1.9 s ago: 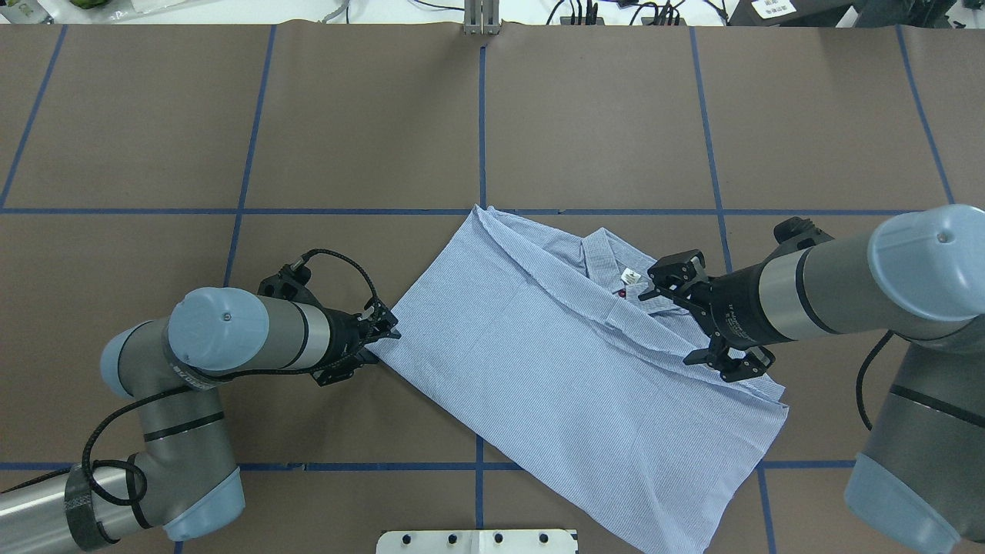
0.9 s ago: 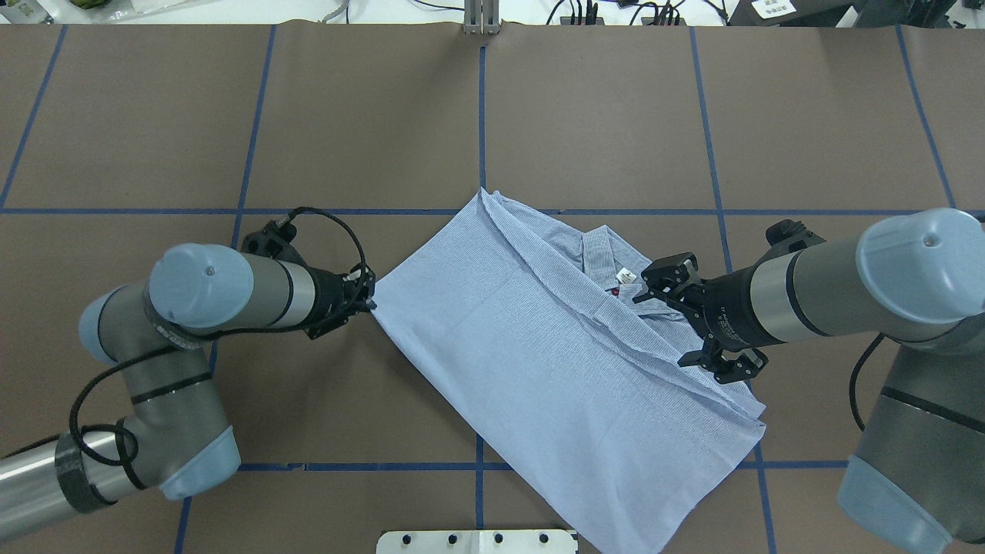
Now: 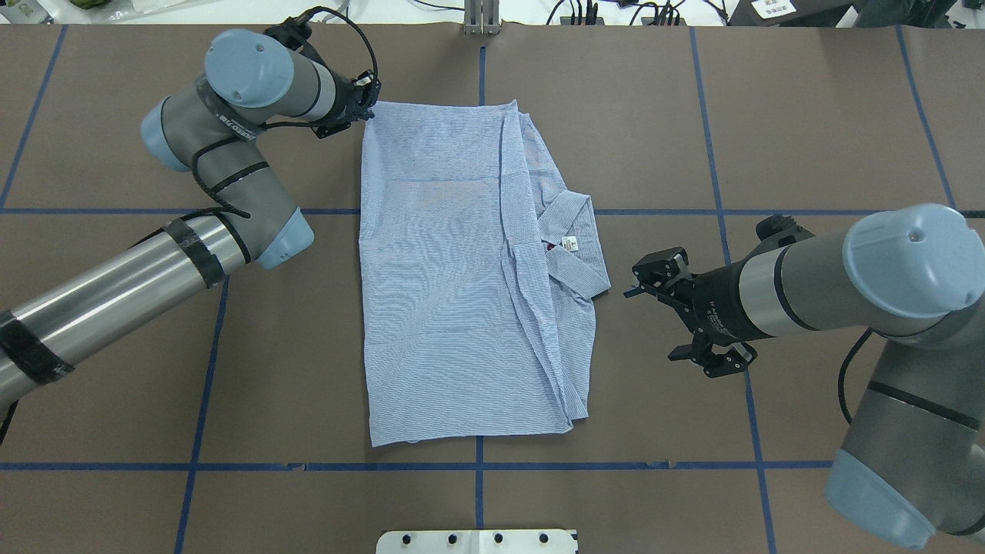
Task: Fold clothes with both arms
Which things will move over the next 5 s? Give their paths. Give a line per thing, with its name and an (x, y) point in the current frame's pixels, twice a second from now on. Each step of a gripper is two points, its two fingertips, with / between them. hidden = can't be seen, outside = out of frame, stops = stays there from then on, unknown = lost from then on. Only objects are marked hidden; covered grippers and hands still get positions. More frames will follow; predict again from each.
robot's left gripper: (369, 115)/(369, 115) (347, 125)/(367, 111) (276, 157)/(325, 138) (261, 164)/(311, 145) (256, 168)/(306, 149) (257, 167)/(306, 148) (258, 163)/(308, 143) (257, 160)/(308, 140) (254, 158)/(307, 137) (231, 171)/(285, 149) (225, 175)/(279, 153)
robot's right gripper: (630, 294)/(670, 350) (595, 271)/(638, 323) (538, 311)/(598, 326) (510, 327)/(567, 312) (513, 330)/(564, 304) (522, 334)/(572, 308) (548, 332)/(598, 305) (596, 326)/(647, 296) (592, 321)/(644, 291) (558, 306)/(608, 277) (555, 293)/(603, 265)

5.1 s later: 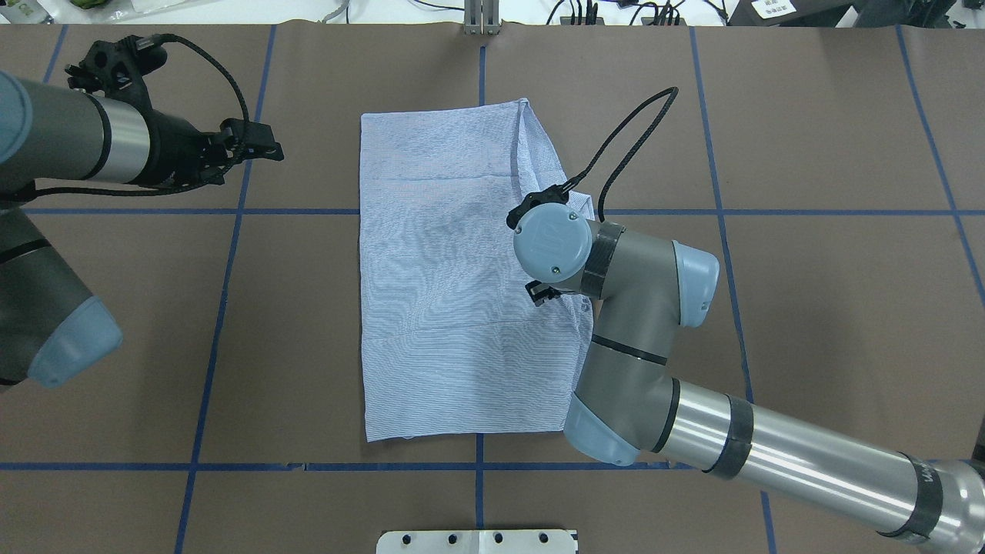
robot's left gripper: (225, 175)/(279, 154) (225, 175)/(279, 153) (225, 175)/(279, 153) (228, 182)/(282, 161) (230, 184)/(284, 163) (230, 186)/(283, 163) (227, 188)/(280, 164) (225, 189)/(278, 165) (223, 189)/(277, 165) (226, 196)/(278, 169) (304, 290)/(350, 255)
robot's right gripper: (558, 290)/(606, 262) (603, 267)/(652, 237) (594, 275)/(650, 258) (558, 334)/(615, 354) (549, 361)/(589, 406) (552, 378)/(587, 426) (552, 384)/(583, 427) (553, 387)/(582, 426) (560, 400)/(568, 411) stops

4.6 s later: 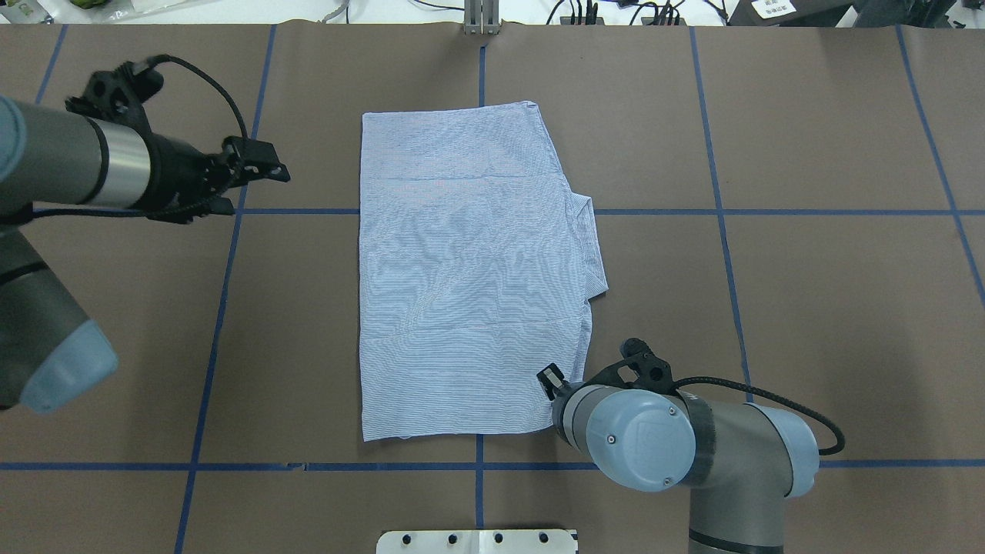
light blue striped shirt: (473, 274) (474, 276) (474, 277) (474, 277) (474, 277) (475, 281) (478, 291) (476, 266) (476, 231) (472, 226) (470, 215)
robot's left gripper: (236, 207)/(287, 178) (320, 321)/(365, 285) (352, 416)/(390, 383) (363, 437)/(390, 413) (372, 435)/(385, 423) (383, 429)/(383, 428) (373, 428)/(374, 428) (359, 308)/(359, 307) (355, 193)/(356, 192) (364, 151)/(365, 151) (358, 131)/(359, 129)
robot's right gripper: (560, 404)/(560, 405) (568, 406)/(569, 407) (567, 408)/(568, 409) (565, 408)/(566, 409) (565, 408)/(566, 409) (567, 409)/(567, 410) (580, 413)/(580, 414) (588, 300)/(588, 302) (570, 188)/(570, 189) (546, 149)/(546, 150) (543, 148)/(545, 151)

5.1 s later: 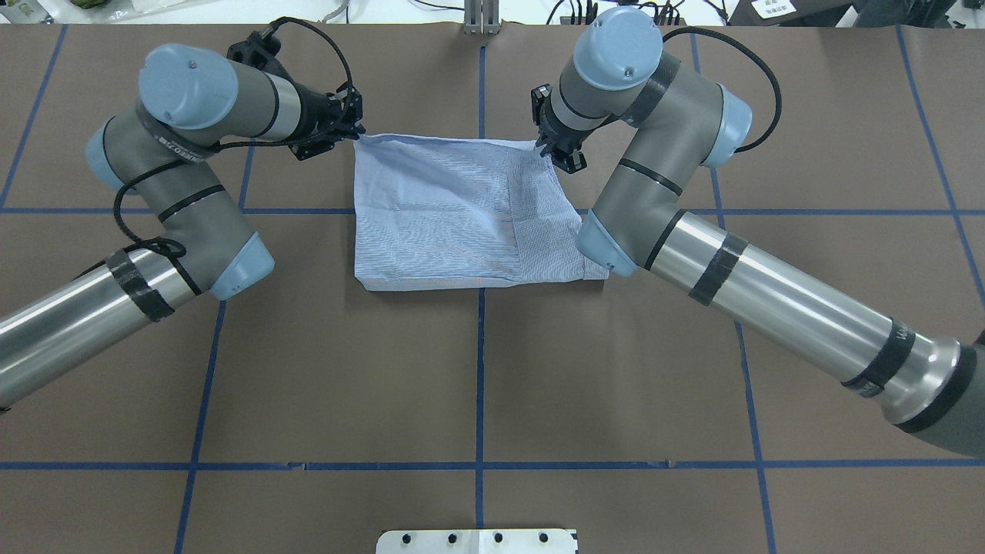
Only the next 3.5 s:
robot's left gripper: (353, 128)/(359, 124) (317, 112)/(350, 82) (271, 119)/(308, 98) (143, 129)/(185, 130) outside outside outside outside
robot's right gripper: (544, 143)/(547, 149) (558, 87)/(580, 121) (615, 82)/(653, 121) (766, 99)/(823, 113) (919, 149)/(982, 152) outside outside outside

